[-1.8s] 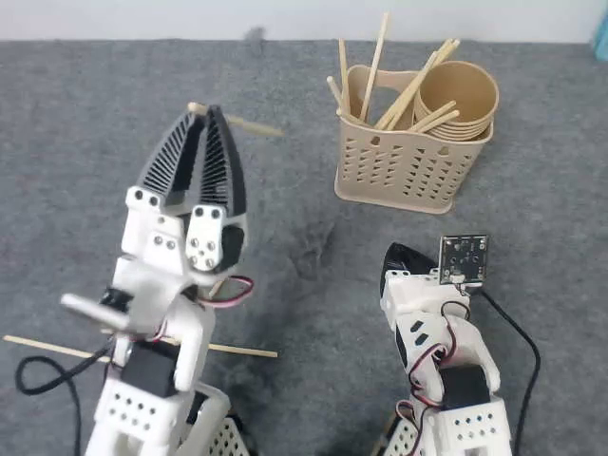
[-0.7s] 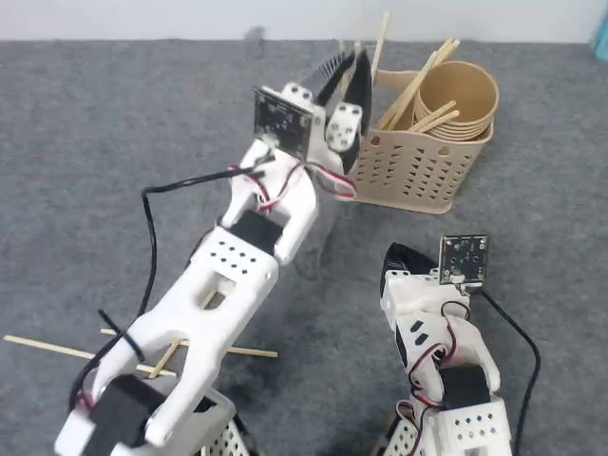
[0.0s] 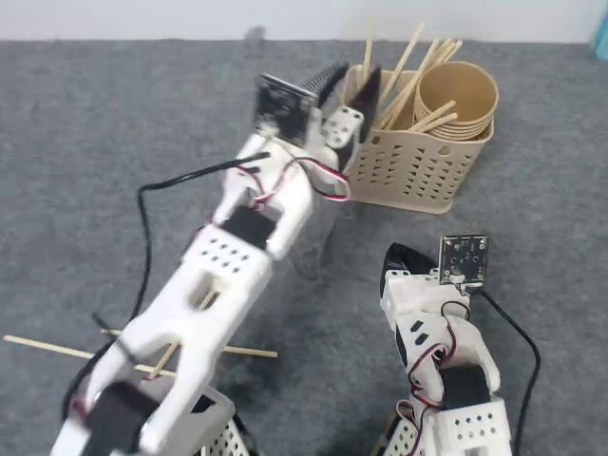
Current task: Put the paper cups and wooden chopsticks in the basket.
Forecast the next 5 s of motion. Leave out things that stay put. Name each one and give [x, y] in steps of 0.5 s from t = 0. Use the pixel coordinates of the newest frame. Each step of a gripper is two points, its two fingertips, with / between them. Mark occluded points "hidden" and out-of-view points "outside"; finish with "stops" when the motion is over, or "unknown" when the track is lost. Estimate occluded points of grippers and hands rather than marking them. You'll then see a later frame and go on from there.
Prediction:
wooden chopstick: [188, 327] [188, 327] [188, 327] hidden hidden hidden hidden hidden [165, 224] [205, 103] [316, 70]
left gripper: [347, 65]/[379, 66] [201, 88]/[237, 83] [179, 230]/[214, 226] [194, 287]/[225, 292] [204, 290]/[220, 295] [200, 272]/[212, 277] [193, 252]/[204, 256] [186, 231]/[197, 235] [146, 149]/[158, 146] [151, 58]/[167, 54] [267, 10]/[285, 9]

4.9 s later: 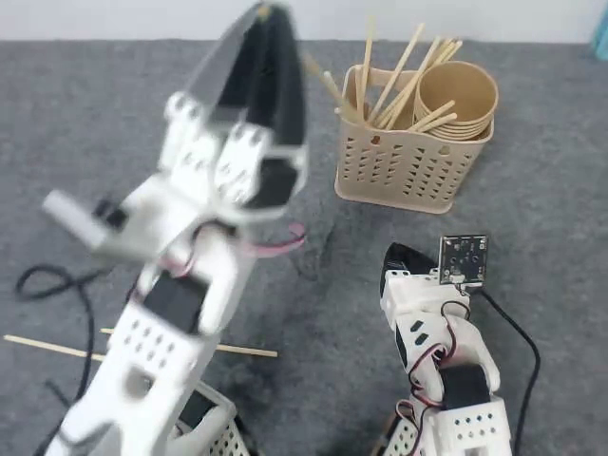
wooden chopstick: [316, 70] hidden hidden hidden hidden [352, 116] stops
left gripper: [259, 7]/[278, 6] [297, 24]/[313, 22] [335, 41]/[348, 39] [322, 57]/[332, 56] [257, 71]/[267, 69] [191, 85]/[202, 82] [55, 171]/[66, 168] [21, 277]/[32, 273] [4, 315]/[15, 307] outside outside
right gripper: [391, 245]/[397, 243] [391, 245]/[397, 243] [391, 245]/[397, 243] [391, 246]/[397, 244] [391, 247]/[397, 245] [391, 248]/[397, 246] [386, 252]/[392, 250] [375, 260]/[381, 257] [334, 290]/[339, 285] [294, 299]/[298, 291] [232, 318]/[239, 303]

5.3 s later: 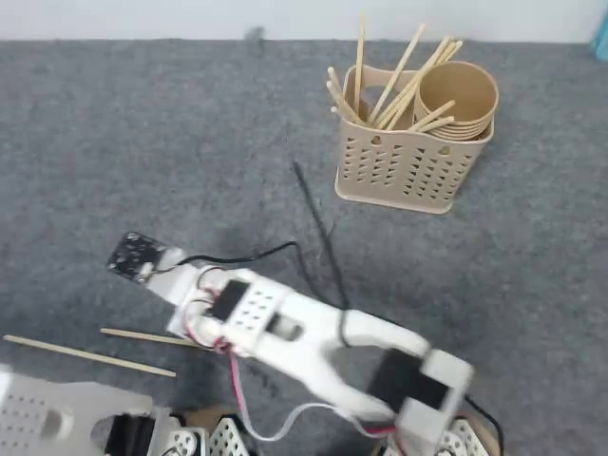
wooden chopstick: [189, 343] [189, 343] [189, 343] [189, 342] [189, 341] [211, 312] [260, 275] [356, 275] [351, 291] [347, 305] [348, 308]
left gripper: outside outside outside outside outside outside outside [2, 302]/[21, 283] [6, 326]/[18, 312] [9, 342]/[15, 331] [8, 305]/[14, 297]
right gripper: [188, 332]/[197, 312] [163, 346]/[172, 323] [163, 350]/[171, 329] [163, 345]/[169, 330] [163, 341]/[167, 331] [187, 306]/[191, 299] [239, 261]/[245, 256] [344, 259]/[351, 256] [339, 277]/[346, 273] [335, 291]/[342, 287] [335, 292]/[342, 288]

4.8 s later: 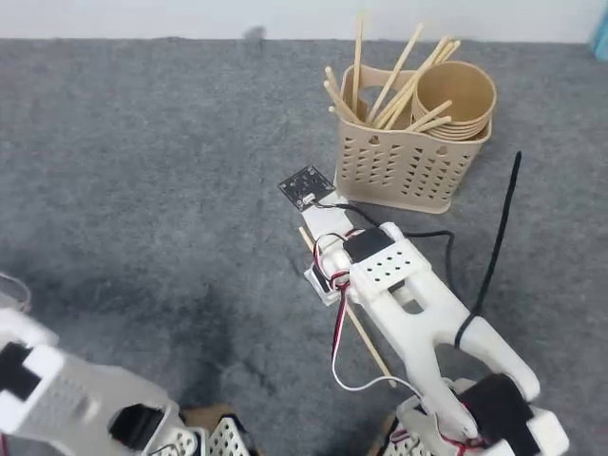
wooden chopstick: [348, 307] [348, 310] [343, 302] [343, 311] [342, 315] [341, 315] [335, 287] [362, 161] [389, 35] [381, 57] [383, 91]
wooden chopstick: hidden [87, 297] [138, 267] [163, 289] [151, 310] stops
left gripper: [8, 329]/[13, 321] [9, 269]/[16, 262] [67, 209]/[75, 202] [86, 238]/[95, 231] [67, 259]/[77, 252] stops
right gripper: [335, 292]/[342, 288] [335, 293]/[342, 289] [331, 284]/[339, 279] [320, 283]/[335, 275] [298, 259]/[315, 250] [297, 251]/[305, 246] [292, 221]/[299, 217] [354, 111]/[363, 108] [416, 0]/[427, 0] [394, 5]/[405, 5] [395, 20]/[416, 19]

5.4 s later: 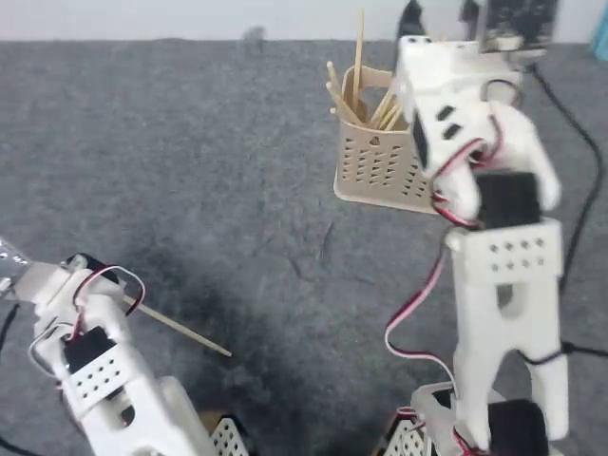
wooden chopstick: [352, 116] [352, 116] [352, 116] [352, 116] [352, 116] [352, 116] hidden hidden hidden hidden [366, 123]
wooden chopstick: [152, 312] [144, 307] [107, 268] [84, 171] [143, 19] [334, 4] hidden [367, 89] [369, 105] stops
left gripper: [67, 261]/[77, 255] [59, 255]/[68, 248] [19, 204]/[28, 196] [0, 82]/[0, 76] [40, 0]/[61, 0] [277, 0]/[296, 0] [345, 0]/[358, 0] [359, 23]/[374, 24] [328, 66]/[348, 69] [244, 113]/[258, 114] [160, 161]/[169, 160]
right gripper: [413, 0]/[469, 0] [463, 87]/[482, 86] [452, 211]/[460, 208] [428, 267]/[435, 264] [431, 258]/[437, 256] [431, 258]/[437, 256] [431, 258]/[437, 256] [431, 259]/[437, 256] [433, 263]/[439, 260] [437, 273]/[444, 270] [442, 283]/[448, 280]

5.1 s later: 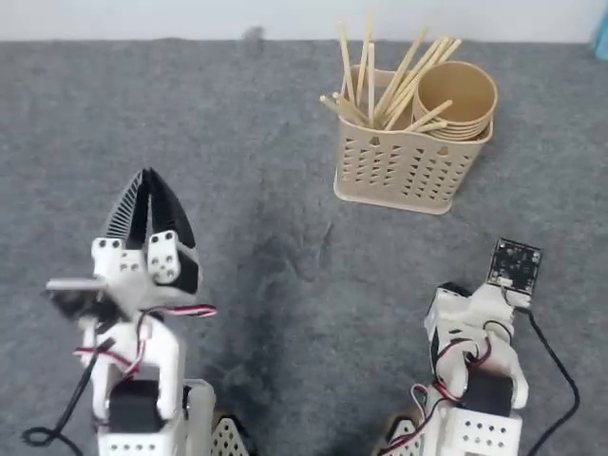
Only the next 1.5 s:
left gripper: [143, 170]/[151, 169] [184, 233]/[191, 232] [190, 279]/[197, 278] [191, 289]/[199, 288]
right gripper: [443, 285]/[449, 282] [426, 308]/[432, 306] stops

